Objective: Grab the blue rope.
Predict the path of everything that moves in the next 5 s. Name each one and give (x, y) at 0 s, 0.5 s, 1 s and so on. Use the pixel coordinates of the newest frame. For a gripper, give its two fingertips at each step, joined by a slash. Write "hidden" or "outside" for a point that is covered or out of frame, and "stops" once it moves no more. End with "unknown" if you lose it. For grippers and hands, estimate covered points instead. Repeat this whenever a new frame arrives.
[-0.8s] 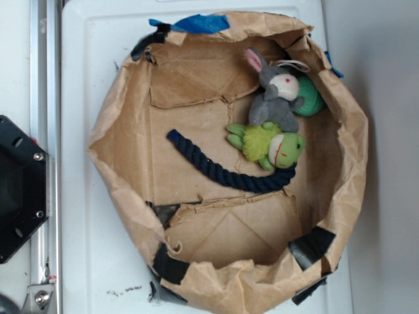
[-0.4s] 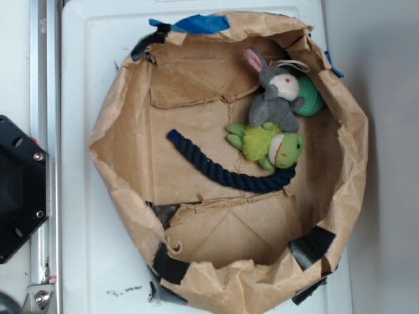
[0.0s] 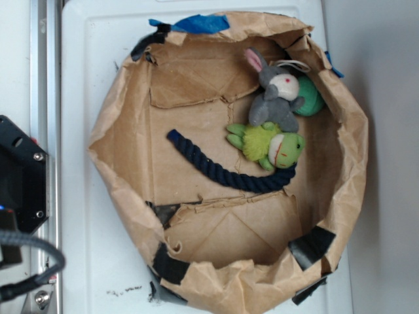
dark blue rope: (229, 175) (229, 175) (229, 175) (229, 175) (229, 175) (229, 175) (229, 175) (232, 175) (240, 167) (243, 163) (217, 155)
robot's right gripper: outside/(15, 224) outside/(19, 225) (155, 116)/(148, 208) (224, 109)/(205, 179) (219, 115)/(191, 174) (219, 117)/(191, 176) (228, 132)/(197, 181) (237, 140)/(207, 184) (236, 148)/(218, 175) (231, 152)/(219, 170) (217, 149)/(206, 169)

